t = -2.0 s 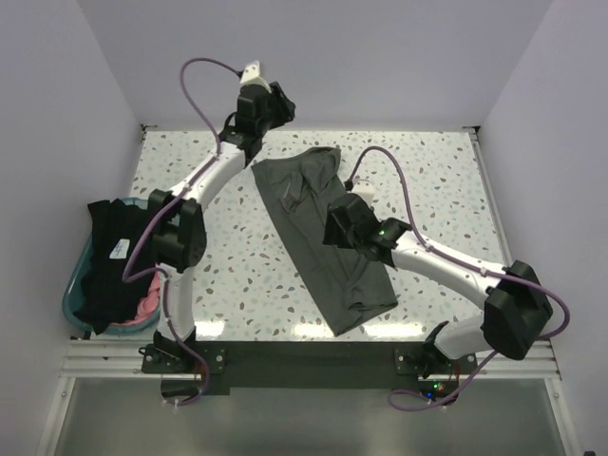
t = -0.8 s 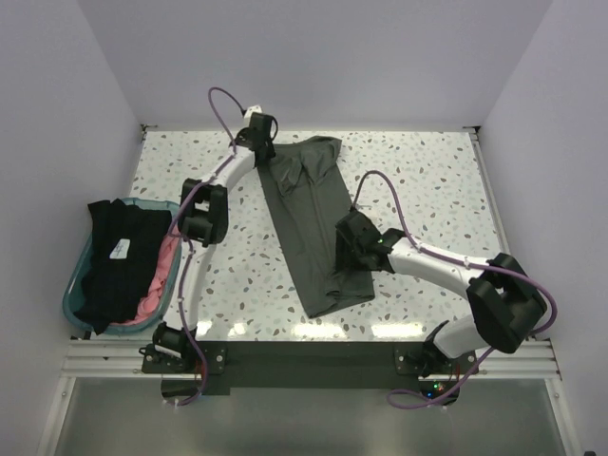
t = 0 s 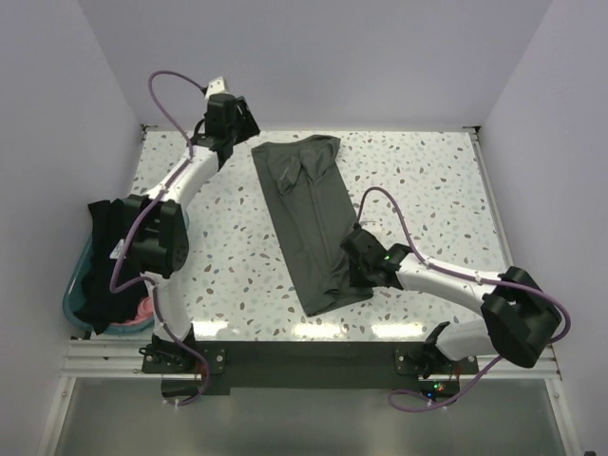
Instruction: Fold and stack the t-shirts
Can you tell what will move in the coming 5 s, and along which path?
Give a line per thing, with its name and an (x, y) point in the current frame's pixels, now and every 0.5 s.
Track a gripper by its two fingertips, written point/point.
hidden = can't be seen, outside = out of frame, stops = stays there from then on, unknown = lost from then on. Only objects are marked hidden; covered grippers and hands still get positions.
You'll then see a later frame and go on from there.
robot's left gripper: (238, 133)/(256, 125) (271, 206)/(288, 202) (269, 212)/(284, 208) (268, 217)/(283, 214) (268, 215)/(283, 211) (267, 215)/(283, 212) (270, 191)/(288, 188) (275, 178)/(293, 180) (282, 181)/(294, 182) (290, 183)/(292, 183) (291, 179)/(291, 179)
robot's right gripper: (353, 280)/(362, 280) (357, 287)/(363, 287) (365, 284)/(368, 284) (370, 291)/(372, 291) (381, 292)/(382, 292) (385, 292)/(395, 294) (354, 272)/(362, 272) (333, 269)/(341, 268) (332, 272)/(339, 270) (330, 279)/(339, 277) (328, 290)/(336, 287)

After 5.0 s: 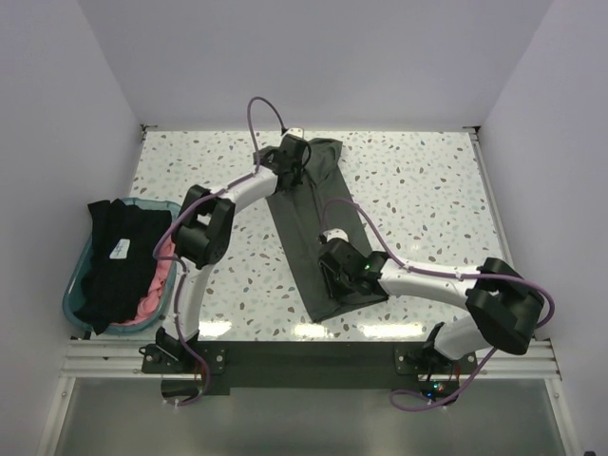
robot's left gripper: (291, 178)/(291, 178) (291, 173)/(291, 173) (291, 173)/(291, 173) (289, 175)/(289, 175) (289, 174)/(289, 174) (286, 176)/(286, 176) (288, 172)/(288, 172) (292, 172)/(292, 172) (301, 174)/(301, 174) (311, 178)/(311, 178) (313, 176)/(321, 175)
robot's right gripper: (328, 290)/(336, 287) (326, 296)/(334, 292) (329, 300)/(332, 299) (325, 304)/(331, 302) (326, 310)/(332, 307) (330, 310)/(330, 310) (328, 308)/(328, 308) (335, 309)/(335, 309) (339, 313)/(339, 313) (342, 315)/(343, 315) (341, 316)/(348, 315)

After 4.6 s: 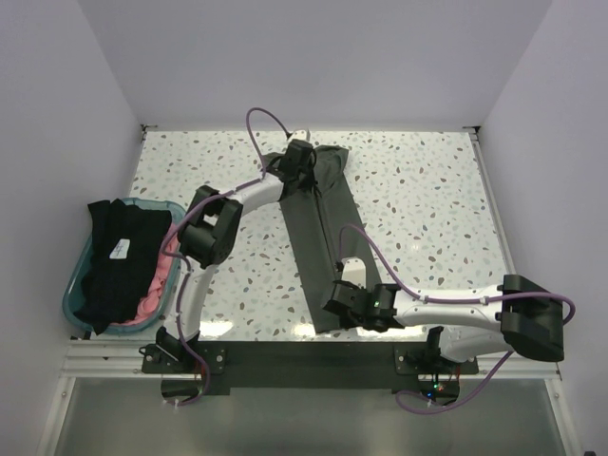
dark grey t-shirt: (327, 237) (327, 237) (326, 237) (326, 237) (326, 237) (325, 237) (319, 236) (313, 236) (314, 238) (314, 243) (314, 230)
robot's left gripper: (313, 178)/(313, 178) (312, 174)/(324, 173) (304, 148)/(324, 146) (276, 270)/(294, 268) (300, 311)/(319, 312) (316, 321)/(316, 321) (274, 303)/(274, 303) (281, 315)/(281, 315) (276, 319)/(289, 319) (280, 332)/(289, 332) (285, 301)/(285, 301)
robot's right gripper: (343, 316)/(343, 316) (342, 314)/(353, 312) (345, 293)/(367, 290) (366, 282)/(381, 282) (370, 291)/(384, 291) (370, 294)/(385, 294) (341, 302)/(356, 300) (341, 312)/(357, 311) (341, 320)/(345, 320) (347, 326)/(347, 326) (340, 301)/(340, 301)

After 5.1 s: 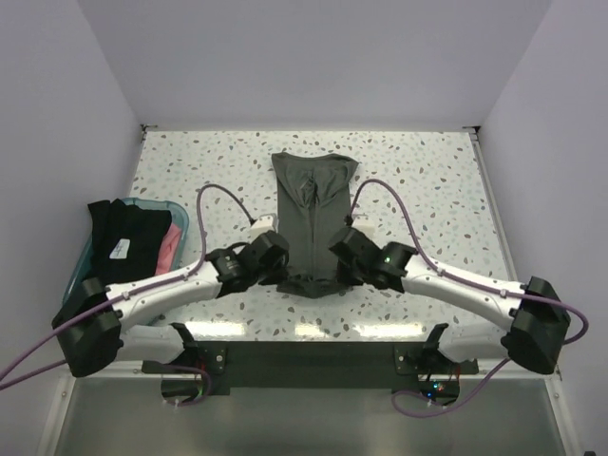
dark grey t-shirt: (314, 224) (315, 212) (315, 209) (315, 209) (315, 209) (315, 209) (315, 209) (315, 214) (314, 230) (311, 255) (311, 255)
robot's left gripper: (285, 274)/(285, 274) (290, 218)/(290, 218) (287, 207)/(294, 205) (281, 205)/(288, 204) (300, 218)/(300, 218) (288, 209)/(293, 208) (295, 194)/(302, 193) (311, 214)/(313, 214) (310, 236)/(311, 236) (300, 243)/(312, 242) (282, 201)/(294, 199)
robot's right gripper: (340, 275)/(340, 275) (335, 225)/(335, 225) (337, 213)/(341, 214) (328, 211)/(341, 213) (322, 219)/(331, 219) (335, 206)/(344, 207) (339, 198)/(348, 199) (333, 210)/(341, 211) (338, 243)/(346, 244) (332, 245)/(345, 246) (315, 202)/(327, 202)

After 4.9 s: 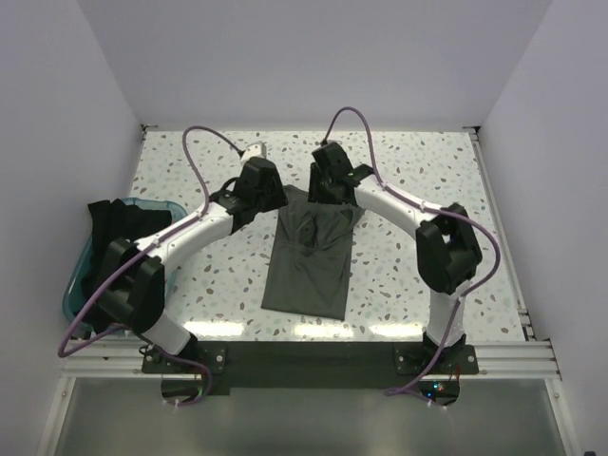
robot's left gripper: (277, 199)/(287, 196) (295, 213)/(307, 212) (299, 217)/(310, 216) (306, 213)/(317, 213) (315, 215)/(320, 215) (325, 217)/(325, 217) (335, 224)/(335, 224) (324, 212)/(324, 212) (304, 208)/(309, 208) (291, 207)/(301, 206) (266, 207)/(275, 205)
robot's right gripper: (312, 198)/(325, 199) (323, 207)/(334, 207) (330, 212)/(331, 212) (345, 217)/(345, 217) (350, 220)/(350, 220) (353, 224)/(353, 224) (352, 224)/(352, 224) (351, 224)/(351, 224) (342, 216)/(342, 216) (329, 203)/(329, 203) (304, 213)/(305, 213)

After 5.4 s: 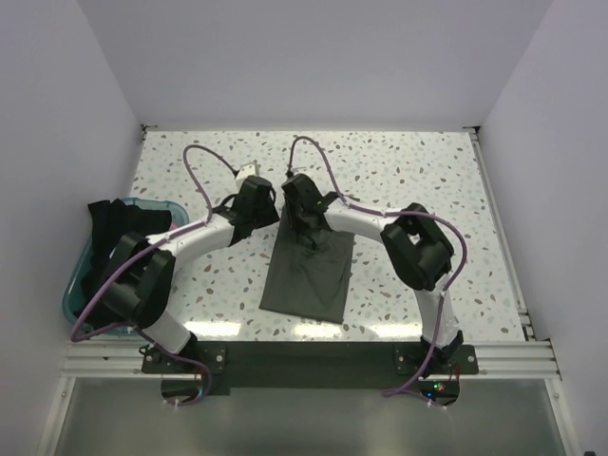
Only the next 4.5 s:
dark grey t-shirt: (310, 258) (310, 258) (310, 258) (316, 250) stops
robot's left gripper: (266, 216)/(275, 213) (299, 214)/(307, 214) (317, 221)/(317, 221) (312, 216)/(312, 216) (299, 187)/(316, 185) (268, 264)/(280, 262) (263, 298)/(278, 296) (270, 304)/(282, 301) (274, 305)/(285, 303) (282, 307)/(282, 307)
robot's right gripper: (293, 222)/(302, 220) (307, 191)/(328, 192) (326, 209)/(334, 210) (323, 199)/(332, 200) (321, 179)/(345, 180) (354, 258)/(369, 260) (358, 294)/(372, 297) (360, 298)/(373, 302) (351, 300)/(362, 303) (355, 304)/(355, 304)

